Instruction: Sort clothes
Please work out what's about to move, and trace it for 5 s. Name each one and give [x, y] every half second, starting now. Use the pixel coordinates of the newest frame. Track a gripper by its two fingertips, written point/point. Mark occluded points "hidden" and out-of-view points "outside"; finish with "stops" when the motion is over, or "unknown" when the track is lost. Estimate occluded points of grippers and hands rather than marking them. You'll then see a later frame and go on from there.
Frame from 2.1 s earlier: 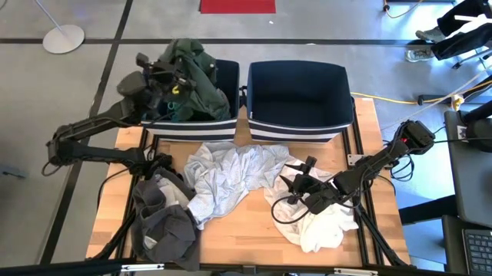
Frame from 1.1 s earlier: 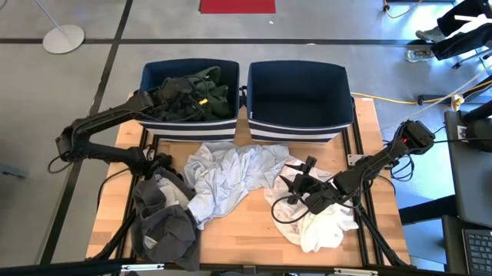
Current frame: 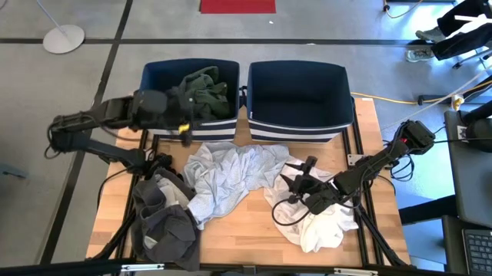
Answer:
pale pink shirt: [309, 203] [309, 203] [309, 203] [309, 203] [309, 203] [310, 202] [310, 199] [301, 193] [283, 187] [285, 166] [300, 140]
small cream cloth: [321, 230] [321, 230] [321, 230] [321, 230] [321, 230] [319, 229] [319, 225] [316, 231] [310, 244] stops
robot's left gripper: [205, 109]/[208, 119] [223, 157]/[222, 168] [221, 165]/[219, 174] stops
robot's right gripper: [280, 174]/[285, 164] [274, 177]/[279, 166] [283, 195]/[286, 184] [281, 208]/[284, 197] [288, 209]/[291, 198] [289, 208]/[291, 197] [293, 200]/[293, 199] [292, 182]/[293, 181] [284, 154]/[285, 153] [298, 114]/[299, 113] [302, 64]/[303, 63]

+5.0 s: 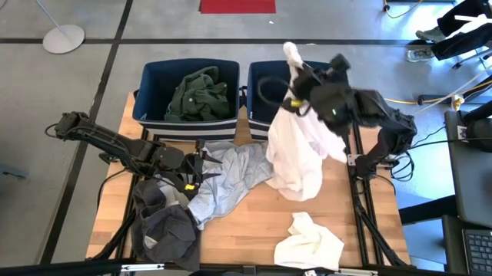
pale pink shirt: [301, 138] [299, 136] [299, 143] [298, 150] [298, 150] [298, 150] [298, 150] [298, 151] [298, 150] [296, 147] [295, 141]
robot's right gripper: [300, 62]/[301, 61] [292, 59]/[293, 58] [284, 80]/[286, 78] [281, 80]/[293, 73] [282, 131]/[292, 119] [292, 174]/[301, 161] [312, 177]/[322, 167] [297, 190]/[303, 179] [289, 190]/[295, 178] [284, 174]/[291, 164] [287, 161]/[287, 160]

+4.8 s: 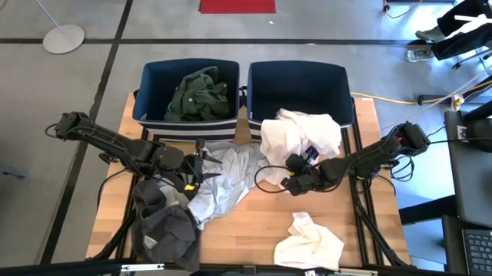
pale pink shirt: [295, 145] [294, 134] [294, 124] [293, 113] [290, 114] [286, 116] [284, 119] [282, 120] [282, 120] [283, 118] [285, 114]
robot's right gripper: [286, 162]/[288, 160] [282, 156]/[282, 156] [286, 120]/[286, 120] [311, 48]/[311, 48] [326, 39]/[326, 39] [309, 76]/[309, 75] [311, 76]/[321, 70] [285, 114]/[292, 102] [277, 158]/[280, 145] [276, 158]/[280, 147] [273, 124]/[280, 114]

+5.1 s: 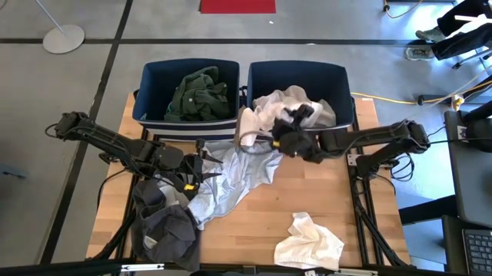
robot's right gripper: [275, 116]/[283, 106] [292, 100]/[300, 90] [265, 135]/[270, 122] [252, 158]/[254, 146] [249, 128]/[255, 117] [271, 101]/[279, 92] [280, 111]/[288, 100] [285, 190]/[288, 177] [293, 226]/[296, 213] [301, 238]/[304, 225] [302, 232]/[303, 220]

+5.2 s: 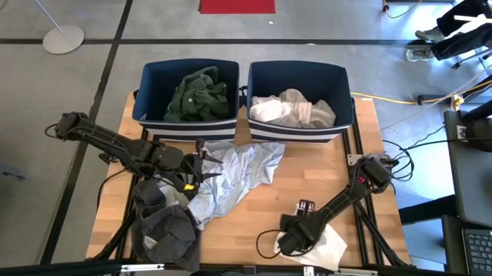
small cream cloth: [311, 242] [304, 230] [297, 202] [287, 148] [298, 100] [302, 91] [303, 98] stops
robot's left gripper: [223, 163]/[222, 173] [223, 163]/[222, 173] [223, 163]/[222, 173] [223, 163]/[222, 173] [223, 163]/[222, 173] [223, 163]/[222, 173] [223, 163]/[222, 173] [223, 163]/[222, 173] [222, 164]/[221, 174] [219, 164]/[218, 174] [203, 160]/[206, 168]
robot's right gripper: [300, 226]/[302, 216] [298, 207]/[299, 206] [296, 188]/[296, 188] [292, 142]/[292, 142] [305, 80]/[305, 79] [310, 60]/[311, 59] [300, 90]/[301, 89] [298, 98]/[306, 91] [278, 113]/[287, 101] [273, 162]/[276, 150] [258, 191]/[258, 179]

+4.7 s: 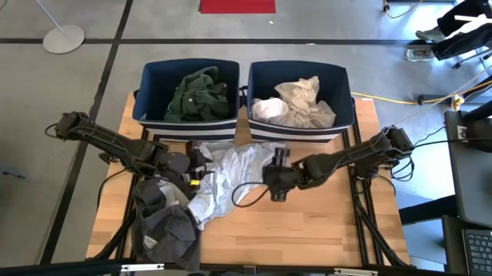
light blue shirt: [228, 176] [231, 179] [241, 189] [245, 192] [245, 192] [245, 192] [240, 193] [238, 193] [237, 193] stops
robot's left gripper: [213, 162]/[214, 171] [204, 168]/[208, 175] [231, 190]/[232, 198] [228, 188]/[228, 197] [233, 185]/[233, 196] [230, 177]/[233, 190] [243, 183]/[246, 194] [245, 183]/[248, 195] [247, 181]/[249, 193] [243, 190]/[244, 195] [238, 189]/[238, 191]
robot's right gripper: [266, 178]/[267, 166] [257, 192]/[258, 180] [259, 191]/[259, 180] [268, 197]/[269, 186] [272, 199]/[272, 188] [265, 198]/[265, 187] [255, 201]/[254, 191] [244, 199]/[244, 187] [240, 201]/[239, 189] [241, 200]/[241, 188] [261, 193]/[263, 183]

